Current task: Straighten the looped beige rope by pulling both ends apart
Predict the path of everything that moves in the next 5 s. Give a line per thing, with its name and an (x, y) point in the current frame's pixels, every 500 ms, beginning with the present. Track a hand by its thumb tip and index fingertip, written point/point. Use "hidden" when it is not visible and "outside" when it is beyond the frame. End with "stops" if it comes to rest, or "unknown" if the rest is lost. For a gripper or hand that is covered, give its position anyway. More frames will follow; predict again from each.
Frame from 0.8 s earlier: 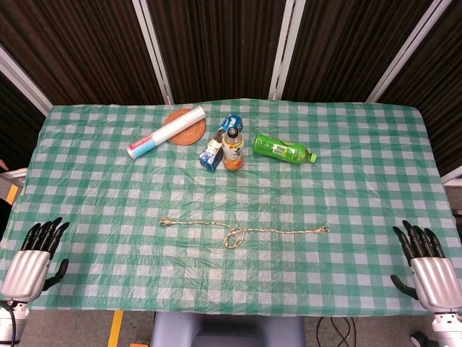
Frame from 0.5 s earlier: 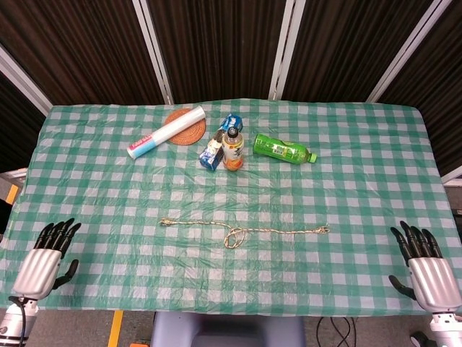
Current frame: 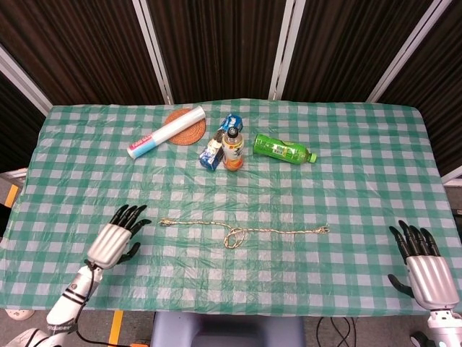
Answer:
beige rope: (242, 231) (242, 231) (242, 231) (242, 231) (241, 231) (236, 233) (232, 235) (230, 235) (229, 235) (229, 234) (232, 233)
left robot hand: (139, 244)/(151, 221) (164, 233)/(171, 219) (169, 226)/(173, 219) (168, 225)/(171, 220) (165, 225)/(167, 220) (155, 229)/(157, 224) (145, 232)/(147, 228) (143, 232)/(145, 227) (143, 231)/(145, 226) (140, 229)/(142, 224) (125, 223)/(128, 219)
right robot hand: (389, 275)/(390, 227) (393, 274)/(394, 226) (395, 273)/(397, 225) (394, 274)/(397, 225) (392, 273)/(392, 225) (362, 260)/(357, 228) (327, 243)/(320, 226) (320, 237)/(315, 227) (318, 234)/(314, 228) (320, 232)/(318, 227) (343, 226)/(341, 221)

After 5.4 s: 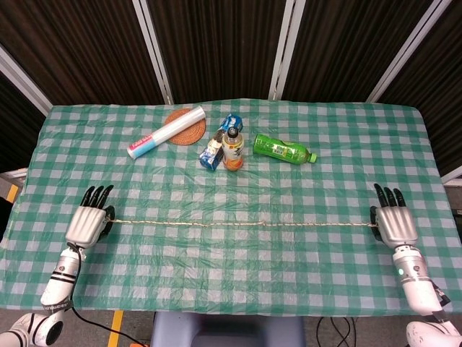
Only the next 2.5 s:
left robot hand: (110, 223)/(113, 218) (111, 225)/(113, 220) (114, 227)/(117, 222) (116, 229)/(122, 213) (101, 233)/(105, 199) (71, 250)/(69, 212)
right robot hand: (373, 228)/(373, 222) (383, 233)/(383, 228) (378, 236)/(377, 231) (377, 237)/(375, 225) (388, 237)/(385, 204) (404, 247)/(408, 205)

